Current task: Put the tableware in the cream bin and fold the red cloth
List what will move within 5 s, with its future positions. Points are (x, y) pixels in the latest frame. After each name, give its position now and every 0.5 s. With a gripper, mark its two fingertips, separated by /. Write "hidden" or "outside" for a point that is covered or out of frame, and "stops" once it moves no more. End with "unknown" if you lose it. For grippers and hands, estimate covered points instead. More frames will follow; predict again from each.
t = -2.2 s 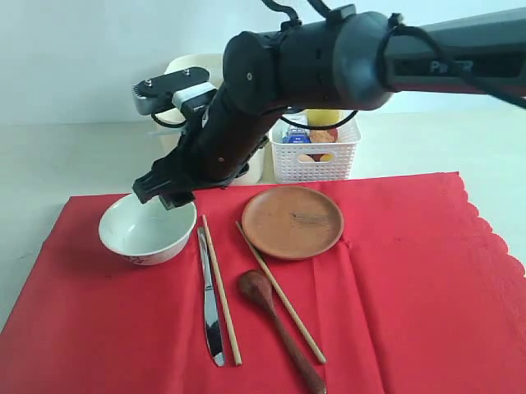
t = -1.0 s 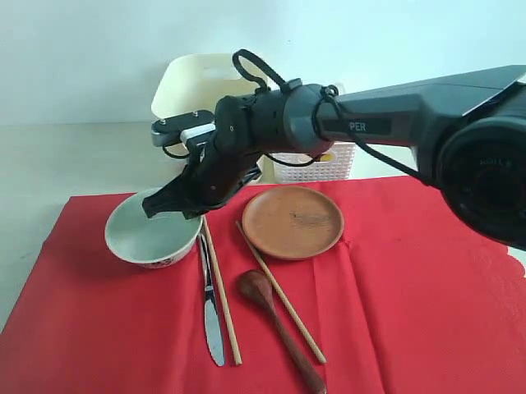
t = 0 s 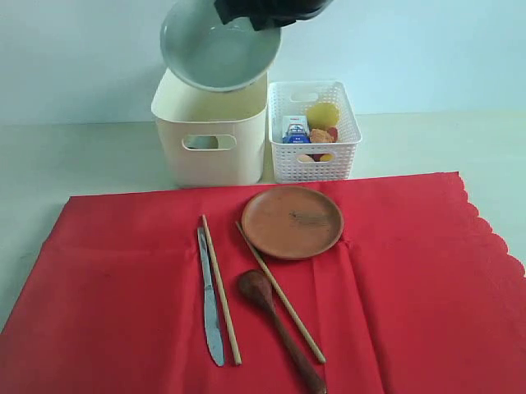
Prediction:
white ceramic bowl: (220, 41) (229, 42) (229, 80) (231, 110) (230, 123) stops
robot's right gripper: (258, 20)/(262, 18) (262, 33)/(266, 33) (260, 72)/(263, 71) (252, 82)/(268, 80) (244, 87)/(280, 81) (251, 76)/(290, 70) (279, 109)/(320, 101) (297, 173)/(341, 160) (316, 199)/(362, 177) (421, 151)/(476, 135) (358, 194)/(395, 195)

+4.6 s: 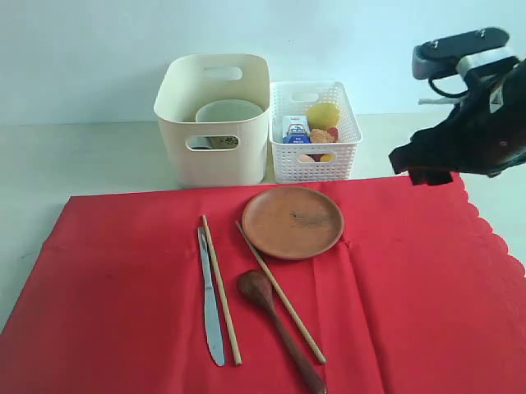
brown wooden plate: (293, 222) (293, 222) (293, 222) (290, 223) (285, 226) (286, 217) (282, 151) (264, 56) (245, 27) (222, 45) (216, 75)
robot's right gripper: (411, 175)/(461, 163) (353, 195)/(388, 195) (329, 202)/(360, 204) (311, 217)/(338, 223) (317, 221)/(330, 224) (324, 218)/(330, 219) (328, 131)/(333, 132) (322, 18)/(327, 22) (297, 19)/(302, 22) (258, 37)/(262, 41) (255, 65)/(259, 68)

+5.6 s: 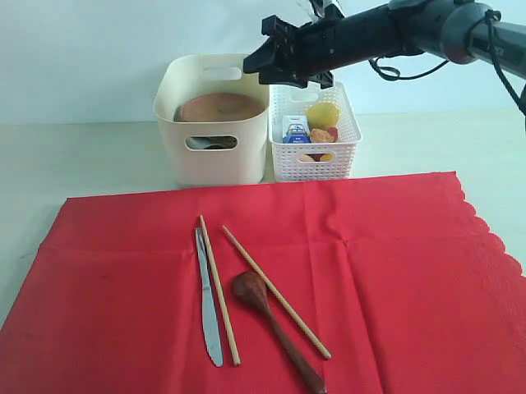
robot's right gripper: (245, 63)/(261, 76) (256, 54)/(257, 54) (289, 63)/(290, 64) (345, 66)/(345, 66) (384, 94)/(385, 94) (369, 92)/(370, 92) (334, 150)/(334, 150) (287, 274)/(298, 257) (266, 351)/(289, 320) (256, 358)/(278, 330) (265, 351)/(288, 324)

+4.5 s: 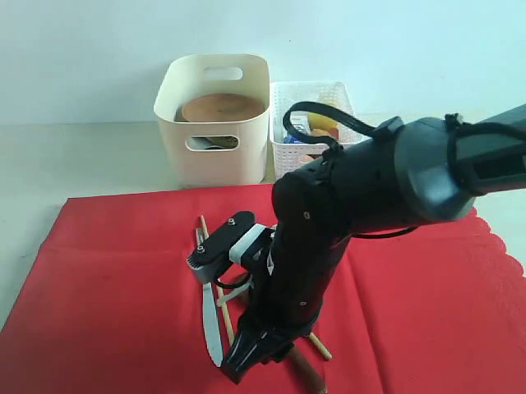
dark wooden spoon: (276, 328) (274, 330) (275, 332) (267, 206) (259, 79) (247, 52) (235, 49) (223, 46) (214, 117) (208, 136) (207, 136)
robot's right gripper: (256, 358)/(278, 330) (265, 351)/(288, 324) (274, 341)/(281, 334) (257, 279)/(264, 272) (253, 103)/(262, 100) (219, 23)/(228, 21) (197, 28)/(205, 26) (218, 57)/(225, 54) (226, 88)/(238, 84) (218, 75)/(245, 67) (236, 85)/(265, 75)

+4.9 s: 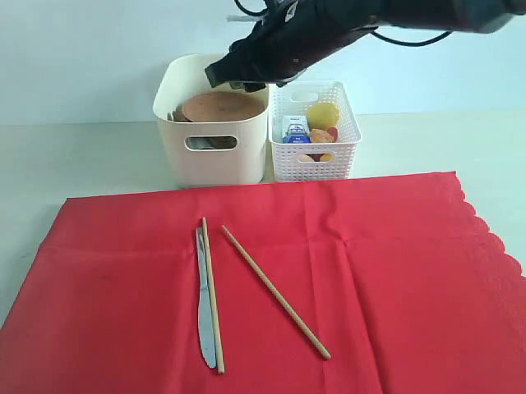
wooden chopstick: (276, 292) (276, 292) (276, 292) (276, 292) (276, 292) (276, 292) (281, 289) (282, 282) (242, 167) (231, 100) (238, 65)
robot's right gripper: (230, 80)/(258, 70) (272, 147)/(300, 134) (249, 212)/(277, 204) (252, 244)/(277, 231) (250, 279)/(275, 260) (252, 298)/(276, 279) (264, 288)/(271, 282) (267, 276)/(271, 272) (234, 181)/(239, 178) (198, 35)/(203, 33) outside

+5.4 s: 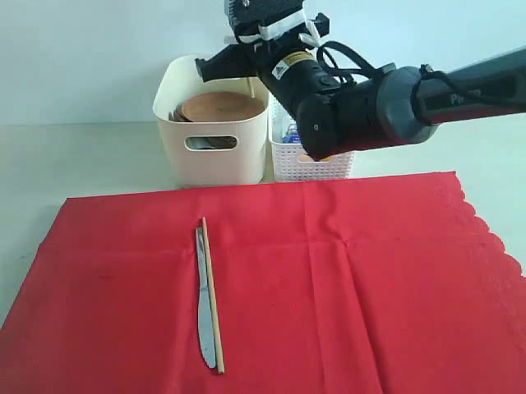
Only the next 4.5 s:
wooden chopstick: (244, 37) (228, 79) (195, 132) stops
robot's right gripper: (233, 18)/(238, 16) (228, 66)/(241, 62) (218, 89)/(248, 78) (228, 100)/(260, 87) (234, 145)/(267, 134) (228, 194)/(260, 185) (208, 238)/(240, 233) (214, 267)/(245, 248) (202, 285)/(232, 266) (201, 290)/(230, 272)

